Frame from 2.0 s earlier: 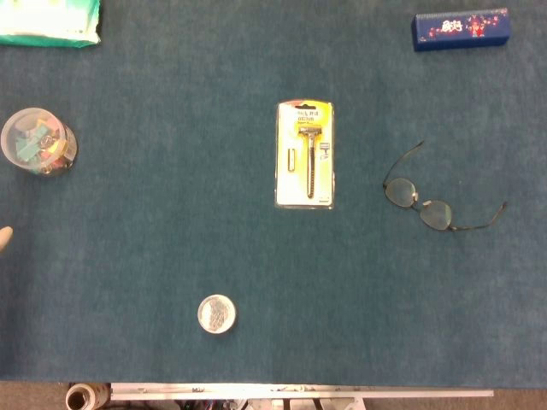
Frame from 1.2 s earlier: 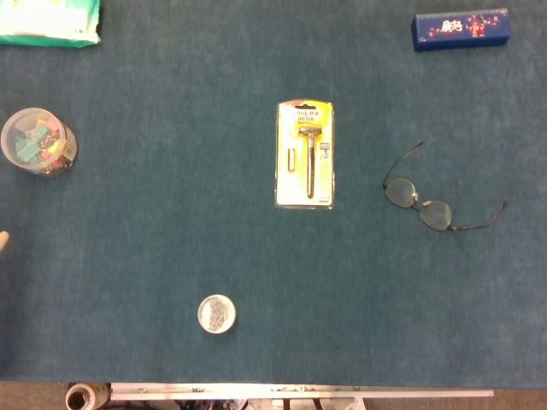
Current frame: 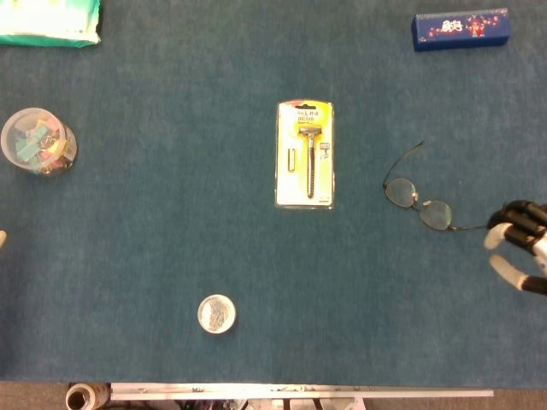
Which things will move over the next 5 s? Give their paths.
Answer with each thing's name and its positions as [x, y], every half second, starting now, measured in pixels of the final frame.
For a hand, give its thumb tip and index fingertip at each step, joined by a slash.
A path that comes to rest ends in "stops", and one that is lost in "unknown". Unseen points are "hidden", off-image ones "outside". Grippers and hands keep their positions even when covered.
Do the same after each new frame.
right robot hand: [493, 259]/[489, 245] [468, 272]/[461, 258] [465, 278]/[455, 262] [473, 273]/[462, 255] [491, 255]/[483, 236] [492, 259]/[484, 240] [499, 264]/[491, 243] [538, 231]/[538, 206] outside [539, 169]/[541, 126] [526, 171]/[527, 128]

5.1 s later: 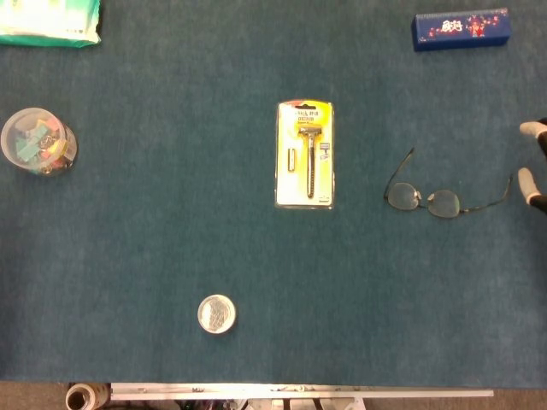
thin-framed eyeglasses: [432, 194] [429, 194] [425, 193] [424, 193] stops
right robot hand: [523, 172]/[523, 128] [498, 170]/[495, 126] [472, 166]/[465, 124] [455, 174]/[445, 133] [450, 183]/[438, 143] [453, 187]/[441, 148] [457, 190]/[445, 151] [449, 190]/[435, 152] [445, 190]/[432, 152] [442, 193]/[428, 155] [440, 194]/[428, 155]

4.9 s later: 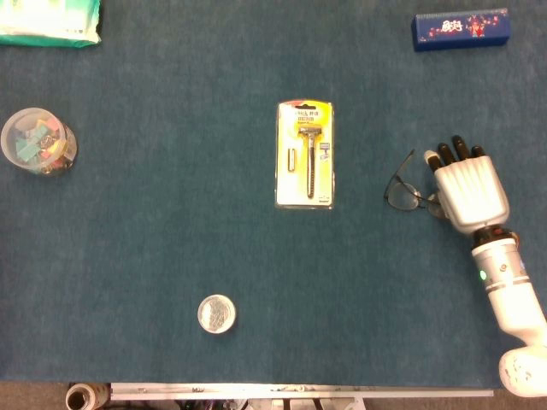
right robot hand: [440, 194]/[428, 155] [441, 193]/[427, 155] [449, 180]/[435, 138] [418, 149]/[402, 103] [381, 142]/[363, 98] [376, 150]/[359, 108] [392, 161]/[374, 119] [414, 172]/[396, 131] [425, 183]/[408, 143] [429, 187]/[413, 148] [430, 193]/[414, 154]

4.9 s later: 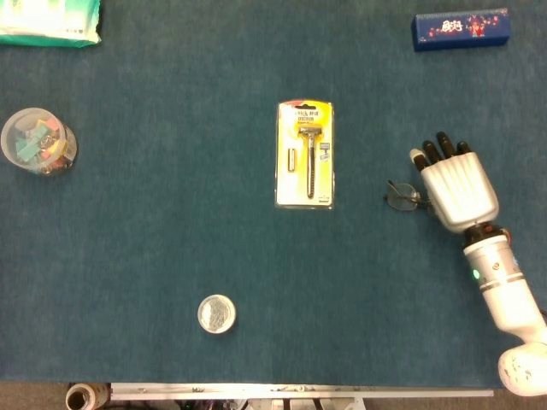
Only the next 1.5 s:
right robot hand: [430, 192]/[414, 154] [432, 195]/[417, 157] [434, 196]/[419, 158] [481, 175]/[469, 131]

